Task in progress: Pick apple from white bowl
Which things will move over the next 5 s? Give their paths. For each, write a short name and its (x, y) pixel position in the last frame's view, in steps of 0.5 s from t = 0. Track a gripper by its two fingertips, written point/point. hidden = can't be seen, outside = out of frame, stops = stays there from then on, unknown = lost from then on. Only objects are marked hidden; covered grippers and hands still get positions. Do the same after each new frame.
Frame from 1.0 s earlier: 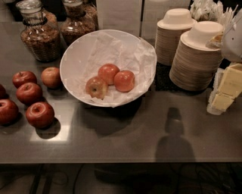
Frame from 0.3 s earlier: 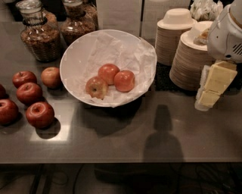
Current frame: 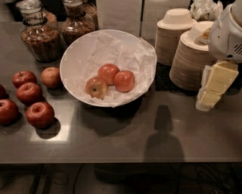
robot gripper with yellow fingers: (202, 109)/(196, 42) (181, 100)/(178, 35) (157, 95)/(155, 32) (136, 93)/(134, 35) (126, 95)/(126, 42) (121, 94)/(124, 46) (120, 89)/(126, 44) (118, 90)/(124, 46) (120, 93)/(125, 51) (122, 94)/(127, 60) (123, 93)/(129, 66)

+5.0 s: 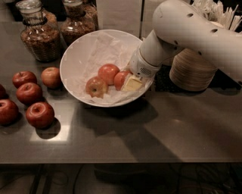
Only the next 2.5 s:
red apple: (124, 81) (124, 81) (124, 81) (122, 68) (120, 55) (119, 47)
robot gripper with yellow fingers: (123, 93)/(129, 66) (122, 93)/(127, 70) (122, 92)/(126, 73) (121, 81)/(123, 58) (119, 70)/(119, 43) (118, 63)/(117, 33)

